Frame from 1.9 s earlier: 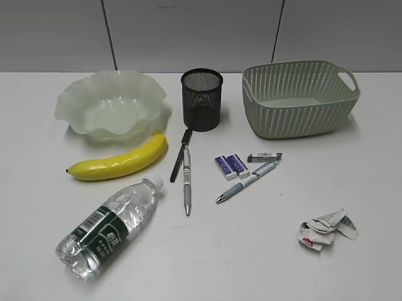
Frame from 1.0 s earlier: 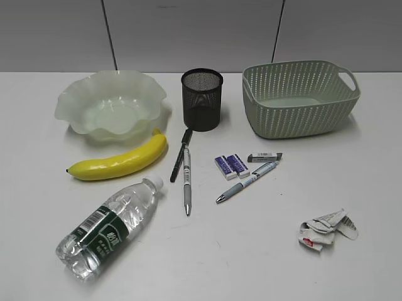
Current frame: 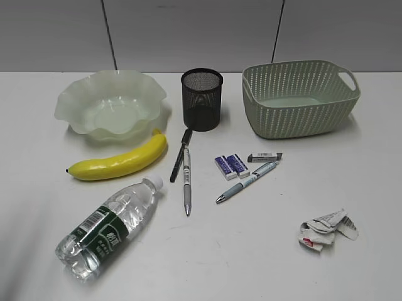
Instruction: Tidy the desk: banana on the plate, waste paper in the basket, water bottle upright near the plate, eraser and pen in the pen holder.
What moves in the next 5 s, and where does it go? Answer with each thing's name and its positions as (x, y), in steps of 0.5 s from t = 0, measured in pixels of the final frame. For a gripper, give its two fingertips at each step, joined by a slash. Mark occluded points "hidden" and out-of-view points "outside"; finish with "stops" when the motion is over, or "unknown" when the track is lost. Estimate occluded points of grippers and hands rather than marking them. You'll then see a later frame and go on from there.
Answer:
yellow banana: (120, 161) (120, 161) (118, 151) (112, 109) (105, 66) (83, 34) (73, 58) (91, 84) (112, 93) (127, 95) (107, 88)
pale green wavy plate: (111, 103) (111, 103) (108, 103) (96, 102) (84, 101) (74, 99) (73, 98) (73, 98) (84, 100) (102, 103) (102, 104)
robot's left gripper: outside (42, 143)/(65, 152) (80, 156)/(103, 171) (90, 168)/(103, 178) (118, 153)/(128, 165) (53, 63)/(69, 71) (53, 105)/(67, 109) (71, 110)/(84, 115) (94, 119)/(107, 125) (103, 119)/(116, 124) (83, 111)/(96, 116)

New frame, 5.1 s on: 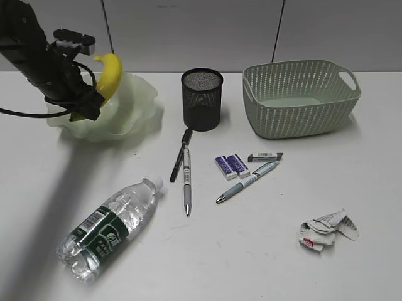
yellow banana: (104, 87) (107, 102) stops
crumpled waste paper: (327, 230) (327, 230) (327, 230) (327, 230) (327, 230) (327, 230) (327, 230) (325, 230) (317, 231) (317, 153) (304, 50)
robot's left gripper: (83, 112)/(96, 116) (77, 112)/(95, 119) (58, 107)/(79, 113) outside/(6, 76) outside stops
robot's right gripper: outside outside outside outside outside outside (367, 203)/outside (311, 218)/(352, 228) (321, 228)/(328, 229) (332, 146)/(333, 146) (308, 51)/(310, 51)

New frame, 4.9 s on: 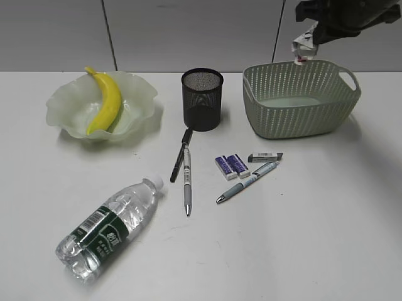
crumpled waste paper: (307, 43) (296, 72) (285, 102) stops
water bottle with green label: (109, 228) (109, 228) (109, 228) (109, 228) (109, 228) (109, 228) (109, 228) (109, 228) (109, 208) (109, 172) (99, 162)
robot's left gripper: outside outside outside outside outside outside (97, 162)/(123, 175) (116, 189)/(144, 208) (117, 208)/(139, 225) (119, 156)/(145, 170) (96, 140)/(125, 153)
robot's right gripper: (318, 40)/(319, 40) (291, 73)/(325, 71) (385, 61)/outside outside outside stops

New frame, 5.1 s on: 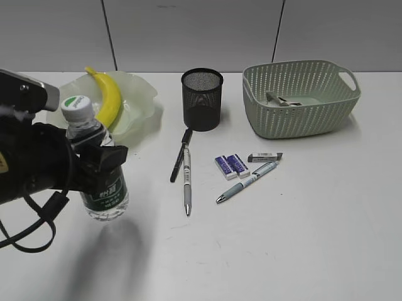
water bottle with green label: (96, 161) (84, 162) (87, 162) stops
robot's left gripper: (94, 142)/(124, 153) (79, 145)/(107, 153) (83, 141)/(115, 152) (70, 107)/(106, 118) (3, 95)/(43, 103) outside outside stops
robot's right gripper: outside outside outside outside outside outside outside outside (346, 128)/(370, 110) (264, 139)/(278, 123) (233, 150)/(259, 153)

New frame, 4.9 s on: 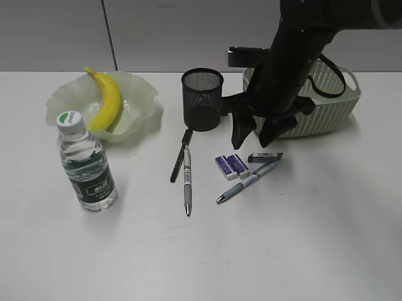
light blue pen: (247, 182) (247, 182) (247, 182) (247, 184) (258, 162) (227, 58) (202, 32) (202, 76) (209, 92) stops
grey and white eraser: (264, 157) hidden hidden hidden (235, 139) stops
purple and white eraser: (238, 166) (238, 166) (238, 166) (238, 166) (231, 160) stops
robot's right gripper: (236, 145)/(261, 144) (244, 180)/(271, 187) (230, 183)/(254, 194) (235, 186)/(251, 193) (252, 182)/(259, 183) (226, 75)/(233, 75) (202, 43)/(207, 42) (197, 71)/(205, 68) (197, 57)/(217, 51) (260, 54)/(287, 47) (401, 126)/outside

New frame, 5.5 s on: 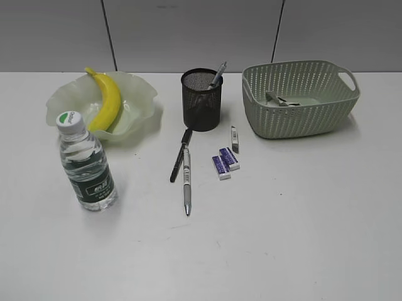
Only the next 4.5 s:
white and grey pen: (187, 181) (187, 181) (187, 181) (187, 181) (187, 181) (187, 181) (188, 180) (197, 136) (209, 46) (205, 48)
robot's left gripper: outside outside outside/(22, 83) (137, 96)/(164, 102) (164, 142)/(190, 146) (179, 172)/(205, 175) (185, 182)/(192, 183) (195, 153)/(201, 154) (205, 30)/(211, 30) (201, 49)/(205, 49)

